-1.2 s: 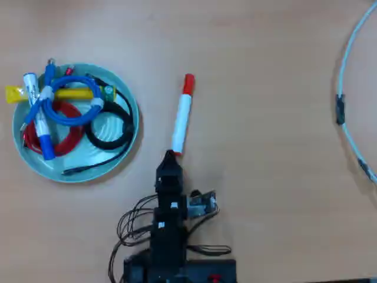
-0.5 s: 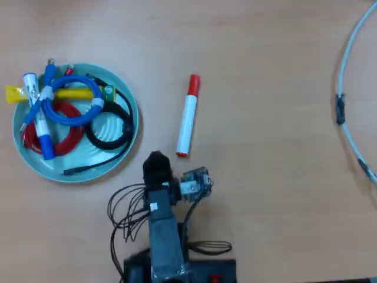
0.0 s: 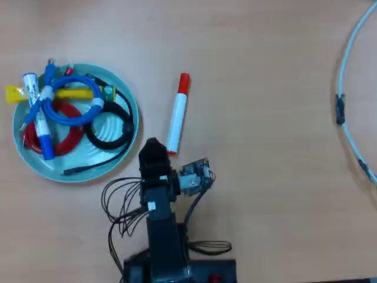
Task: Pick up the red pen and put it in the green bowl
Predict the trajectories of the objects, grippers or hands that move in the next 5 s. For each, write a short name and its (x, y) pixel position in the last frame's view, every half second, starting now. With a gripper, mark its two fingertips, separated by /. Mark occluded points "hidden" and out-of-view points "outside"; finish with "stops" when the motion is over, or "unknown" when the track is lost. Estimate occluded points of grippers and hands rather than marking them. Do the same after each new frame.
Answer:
white marker pen with red cap: (178, 114) (188, 116) (184, 115) (183, 115) (183, 115) (183, 115) (182, 113) (175, 114) (155, 118) (122, 114) (79, 141)
gripper: (151, 139)/(154, 159) (163, 107)/(157, 127) (187, 111)/(169, 122) (188, 107)/(168, 111) (192, 118)/(173, 120) (192, 122)/(174, 124) (182, 126)/(174, 126) (175, 130)/(173, 130) (165, 120)/(164, 123) (133, 110)/(132, 113) (84, 134)/(84, 136)

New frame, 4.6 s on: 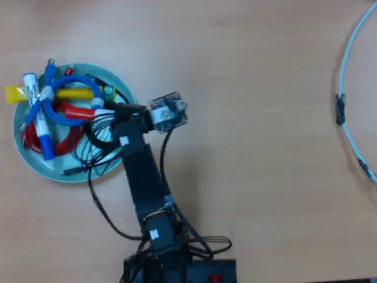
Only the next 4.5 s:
white marker pen with red cap: (114, 116) (70, 147) (58, 144) (54, 142) (56, 140) (68, 135) (74, 132) stops
gripper: (127, 112)/(126, 115) (75, 137)/(76, 140) (56, 133)/(56, 135) (55, 132)/(56, 134) (54, 126)/(57, 136) (51, 117)/(56, 136) (70, 126)/(74, 149) (107, 132)/(113, 155) (167, 153)/(167, 174) (183, 163)/(178, 182)

